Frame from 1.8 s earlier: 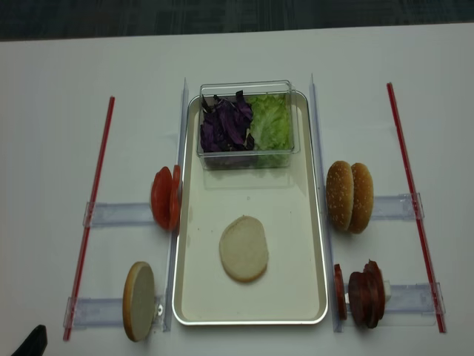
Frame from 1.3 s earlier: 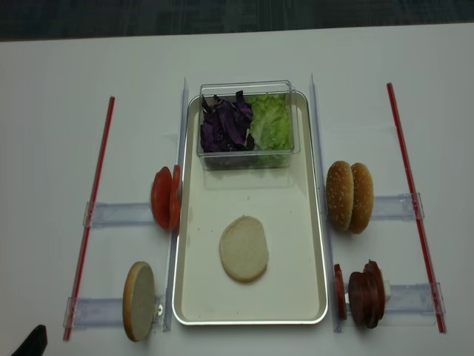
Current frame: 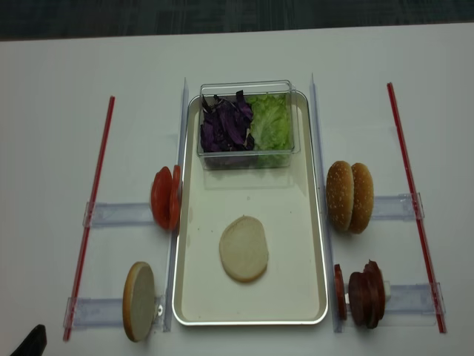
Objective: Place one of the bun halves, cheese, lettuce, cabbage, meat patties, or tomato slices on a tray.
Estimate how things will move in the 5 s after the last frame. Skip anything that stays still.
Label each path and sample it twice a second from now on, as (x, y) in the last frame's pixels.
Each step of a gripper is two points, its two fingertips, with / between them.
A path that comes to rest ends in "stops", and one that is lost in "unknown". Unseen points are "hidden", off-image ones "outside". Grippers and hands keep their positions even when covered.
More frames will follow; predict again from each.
right gripper: outside outside (353, 99)/(382, 90) (308, 84)/(341, 74) (274, 80)/(306, 73) (263, 98)/(292, 91) (260, 116)/(286, 110) (259, 124)/(285, 118) (260, 129)/(281, 124) (266, 130)/(274, 128) (267, 113)/(272, 113)

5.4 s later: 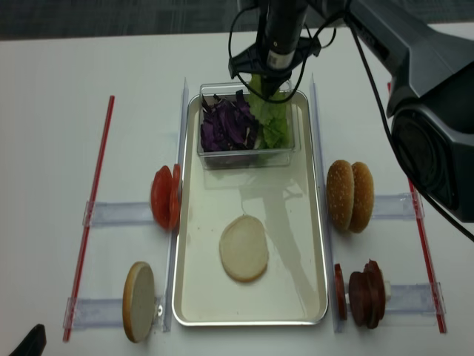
green lettuce leaf: (268, 108) (270, 116) (268, 137) (261, 178) (254, 219) (249, 246) stops
right gripper: (267, 97)/(271, 96) (268, 105)/(273, 105) (266, 127)/(270, 126) (257, 167)/(261, 165) (247, 207)/(251, 205) (241, 235)/(245, 233) (240, 241)/(244, 239) (238, 246)/(247, 238) (231, 244)/(248, 230) (224, 240)/(246, 220) (218, 229)/(245, 206)

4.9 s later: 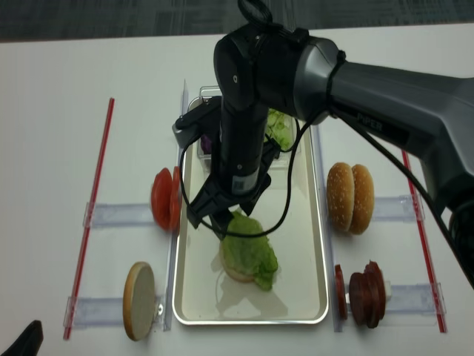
right gripper: (221, 240)/(247, 216) (218, 191)/(248, 173) (264, 129)/(293, 119) (336, 86)/(370, 80) (393, 98)/(428, 93) (425, 126)/(459, 121) (451, 184)/(473, 180) (471, 256)/(473, 252) outside outside outside

